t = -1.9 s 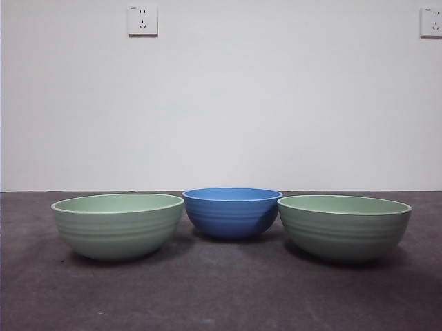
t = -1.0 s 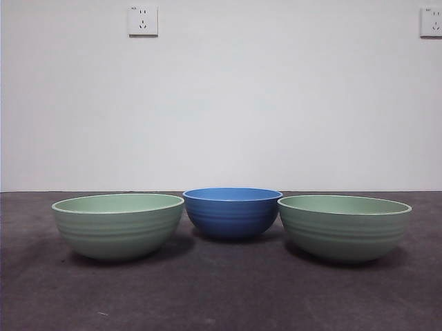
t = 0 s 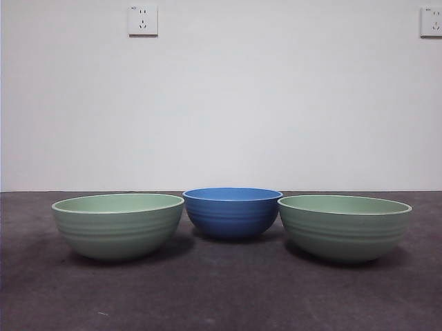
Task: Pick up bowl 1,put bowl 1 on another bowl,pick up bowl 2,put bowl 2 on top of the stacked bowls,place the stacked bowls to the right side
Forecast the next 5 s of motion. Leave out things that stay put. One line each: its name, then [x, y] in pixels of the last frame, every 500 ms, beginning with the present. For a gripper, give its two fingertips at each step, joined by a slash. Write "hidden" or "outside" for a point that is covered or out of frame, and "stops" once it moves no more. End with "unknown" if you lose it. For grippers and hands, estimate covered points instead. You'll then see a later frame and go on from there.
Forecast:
green bowl: [345, 228] [345, 228] [345, 228] [345, 228] [346, 227] [327, 164] [272, 133] [237, 183] [233, 200] stops
left gripper: outside outside outside outside outside outside outside outside [39, 87]/[0, 103] [83, 186]/[29, 196] [81, 211]/[48, 213]
right gripper: outside outside [391, 109]/[440, 131] [375, 182]/[427, 201] [381, 209]/[405, 216] [370, 152]/[377, 153] [311, 122]/[317, 124] [275, 173]/[281, 173] [254, 166]/[284, 171] [286, 32]/[325, 48] outside

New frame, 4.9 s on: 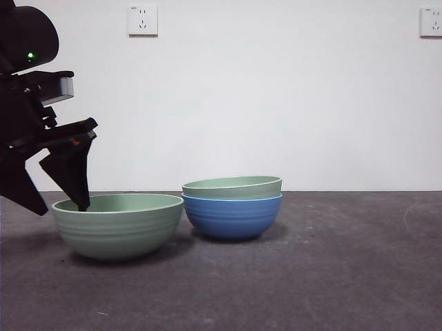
green bowl: [233, 201] [233, 201] [233, 201] [233, 201] [233, 201] [233, 201] [233, 201] [234, 201] [235, 198] [286, 180] [339, 182]
green bowl: [118, 226] [110, 226] [166, 91] [226, 158] [229, 176] [231, 190] [231, 190] [233, 188] [235, 184] [286, 168] [339, 171]
blue bowl: [233, 213] [233, 213] [233, 213] [233, 213] [233, 213] [233, 213] [233, 213] [233, 213] [234, 211] [285, 193] [339, 195]
left gripper: [84, 211]/[45, 214] [71, 212]/[60, 211] [126, 79]/[118, 82] [189, 145]/[182, 145] [193, 127]/[170, 132] [182, 79]/[145, 91] outside outside outside outside outside
right gripper: outside outside outside outside outside outside [271, 114]/[322, 139] [264, 184]/[293, 200] [272, 186]/[285, 195] [321, 170]/[335, 178] [373, 172]/[387, 179]

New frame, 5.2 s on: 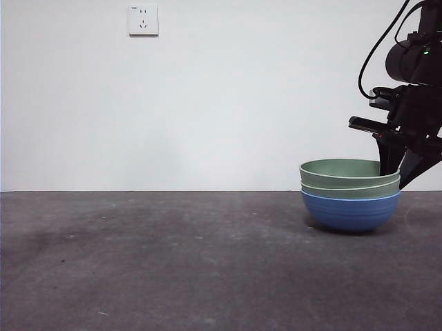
right gripper: [384, 183]/[399, 190] [382, 195]/[406, 209] [390, 127]/[423, 136] [434, 33]/[441, 41] outside outside outside outside outside outside outside

